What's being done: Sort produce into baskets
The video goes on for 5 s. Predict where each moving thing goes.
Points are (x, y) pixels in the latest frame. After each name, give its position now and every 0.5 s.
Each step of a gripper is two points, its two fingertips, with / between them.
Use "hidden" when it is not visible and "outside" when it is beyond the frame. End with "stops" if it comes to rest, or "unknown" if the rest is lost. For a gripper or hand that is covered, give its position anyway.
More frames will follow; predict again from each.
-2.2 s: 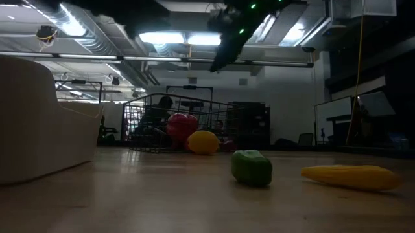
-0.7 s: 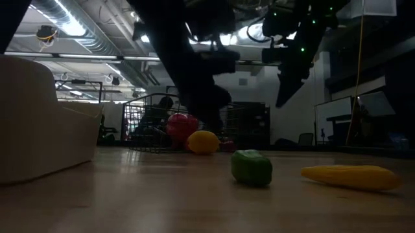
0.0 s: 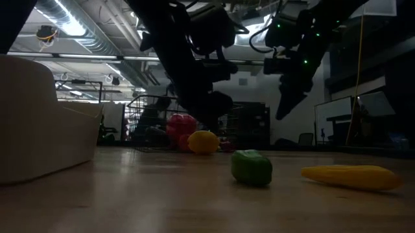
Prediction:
yellow lemon: (203, 142) (201, 142) (194, 142) stops
robot's left gripper: (207, 122)/(216, 131) (206, 128)/(215, 134) (206, 134)/(215, 140) (204, 133)/(214, 138) (209, 126)/(218, 130) (210, 125)/(219, 130) (203, 125)/(212, 129) (198, 122)/(208, 124) (194, 125)/(204, 128) (195, 140)/(201, 149) (192, 146)/(199, 155)

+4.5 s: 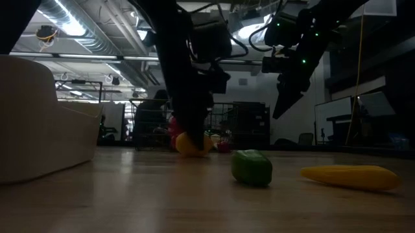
yellow lemon: (194, 144) (194, 144) (195, 136) (157, 76) (88, 59) (50, 49) (59, 49) (57, 56) (69, 103) stops
robot's left gripper: (195, 139)/(201, 148) (192, 146)/(199, 155) (193, 148)/(199, 150) (162, 92)/(161, 76) (61, 69)/(31, 44) (61, 70)/(31, 54) (72, 71)/(41, 51) (71, 73)/(37, 57) (80, 75)/(51, 56) (152, 10)/outside (163, 13)/outside

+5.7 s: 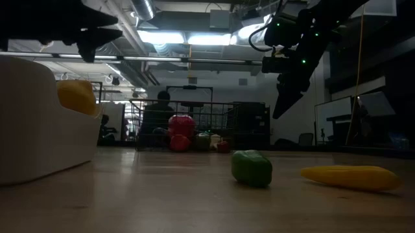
yellow corn cob: (352, 177) (352, 177) (352, 177) (352, 177) (352, 177) (352, 177) (352, 177) (348, 177) (341, 177) (320, 165) (268, 111)
robot's left gripper: (123, 30)/(119, 19) (115, 43)/(112, 37) (110, 30)/(107, 27) (109, 37)/(107, 34) (109, 37)/(107, 34) (109, 37)/(107, 34) (110, 41)/(107, 37) (110, 41)/(108, 37) (110, 41)/(108, 37) (110, 41)/(108, 37) (110, 51)/(108, 48)
robot's right gripper: (274, 117)/(275, 116) (264, 109)/(268, 114) (269, 92)/(271, 107) (315, 79)/(307, 100) (390, 97)/(358, 116) outside/(404, 149) (406, 172)/(357, 175) (377, 182)/(342, 181) (362, 182)/(350, 182) (326, 170)/(316, 171) (285, 113)/(280, 113)

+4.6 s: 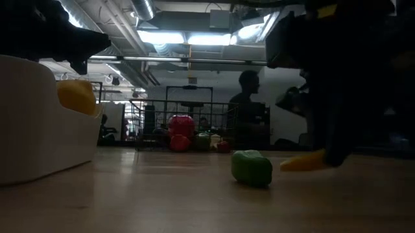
yellow corn cob: (314, 161) (252, 99) (204, 76) (210, 104) (226, 139) (226, 139) (226, 139) (226, 139) (226, 139) hidden hidden
robot's left gripper: (110, 41)/(108, 37) (110, 52)/(107, 49) (110, 52)/(107, 49) (110, 52)/(107, 50) (110, 52)/(107, 50) (110, 52)/(107, 50) (110, 52)/(107, 50) (110, 52)/(107, 50) (110, 53)/(108, 50) (109, 57)/(107, 54) (109, 60)/(107, 57)
robot's right gripper: (331, 163)/(320, 164) (257, 94)/(253, 93) (207, 77)/(207, 76) (208, 98)/(209, 98) (205, 101)/(209, 99) (186, 69)/(191, 72) (202, 52)/(223, 70) (222, 57)/(249, 81) (229, 120)/(261, 138) (228, 147)/(264, 163) (224, 153)/(261, 169)

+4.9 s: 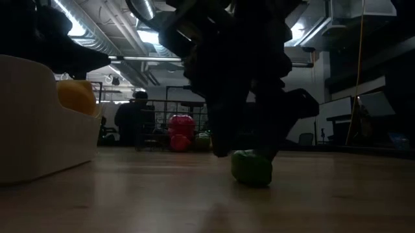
green pepper: (252, 168) (246, 168) (245, 168) (245, 168) (244, 168) (214, 144) (166, 102) (146, 81) (169, 90) (191, 99) (210, 126)
robot's right gripper: (224, 153)/(262, 170) (222, 153)/(248, 165) (222, 153)/(248, 165) (222, 153)/(248, 165) (224, 155)/(245, 164) (209, 147)/(228, 157) (162, 124)/(176, 136) (137, 48)/(143, 59) (185, 89)/(189, 92) (202, 100)/(207, 102) (202, 100)/(207, 102)

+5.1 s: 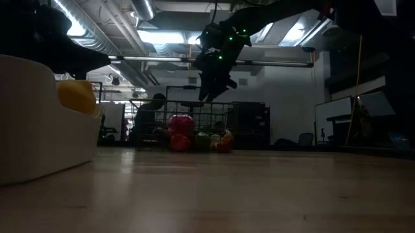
robot's right gripper: (202, 100)/(208, 102) (202, 86)/(209, 89) (213, 35)/(215, 41) (226, 48)/(227, 56) (257, 86)/(259, 92) (282, 86)/(281, 95) (301, 83)/(299, 86) (308, 64)/(308, 65) (316, 63)/(316, 63) (320, 68)/(320, 68) (320, 72)/(319, 72)

